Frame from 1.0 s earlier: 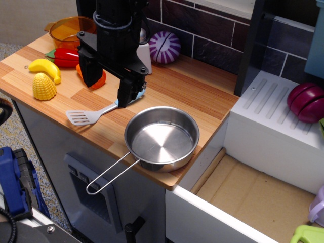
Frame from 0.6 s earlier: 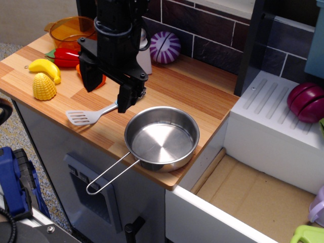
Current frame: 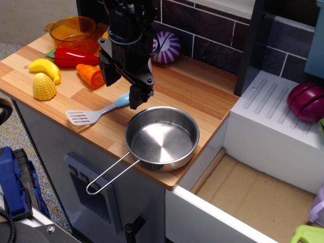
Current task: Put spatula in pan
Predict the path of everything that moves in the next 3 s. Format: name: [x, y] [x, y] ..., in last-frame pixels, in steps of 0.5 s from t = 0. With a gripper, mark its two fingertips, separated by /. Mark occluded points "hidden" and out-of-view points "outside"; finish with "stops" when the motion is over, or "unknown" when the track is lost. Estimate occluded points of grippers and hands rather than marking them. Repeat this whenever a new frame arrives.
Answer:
grey spatula with blue handle: [104, 110] [104, 110] [105, 110] [97, 92] [119, 100] [146, 120] [157, 130]
black robot gripper: [109, 85]/[134, 108] [113, 94]/[133, 112] [121, 96]/[130, 103] [115, 80]/[124, 88] [135, 85]/[148, 93] [158, 100]/[172, 107] [164, 101]/[188, 111]

